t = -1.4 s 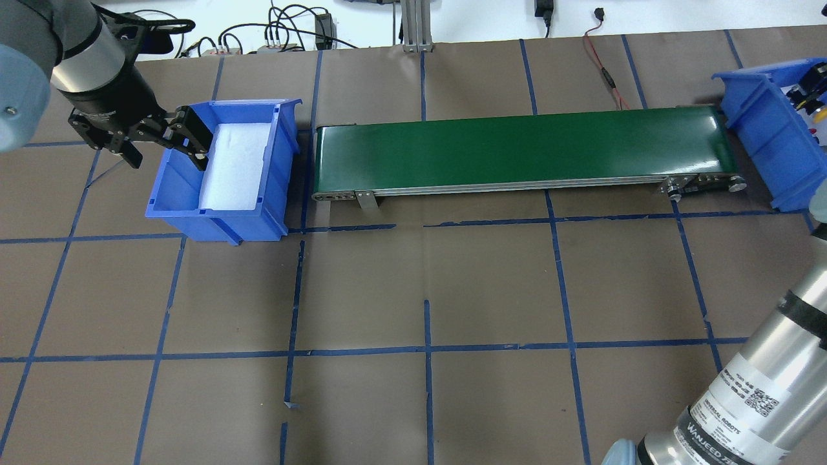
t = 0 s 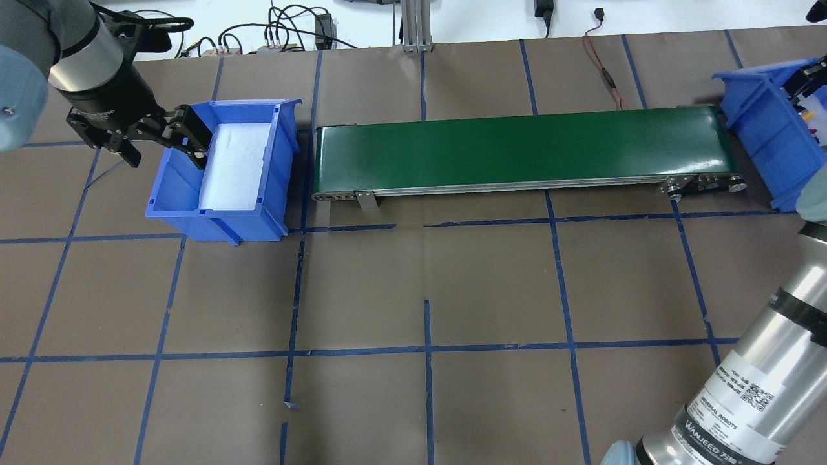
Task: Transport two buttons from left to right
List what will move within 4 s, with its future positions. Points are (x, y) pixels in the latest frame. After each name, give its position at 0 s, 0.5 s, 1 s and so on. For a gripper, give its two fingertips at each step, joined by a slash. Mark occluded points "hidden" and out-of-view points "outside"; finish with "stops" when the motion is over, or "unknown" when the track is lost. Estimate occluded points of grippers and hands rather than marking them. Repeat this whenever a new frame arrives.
robot's right gripper: (789, 97)/(811, 89) (786, 80)/(813, 70) (741, 30)/(777, 18) (651, 6)/outside (596, 54)/(654, 48) (598, 129)/(662, 122) (590, 156)/(659, 150) (577, 156)/(646, 156) (577, 155)/(647, 156)

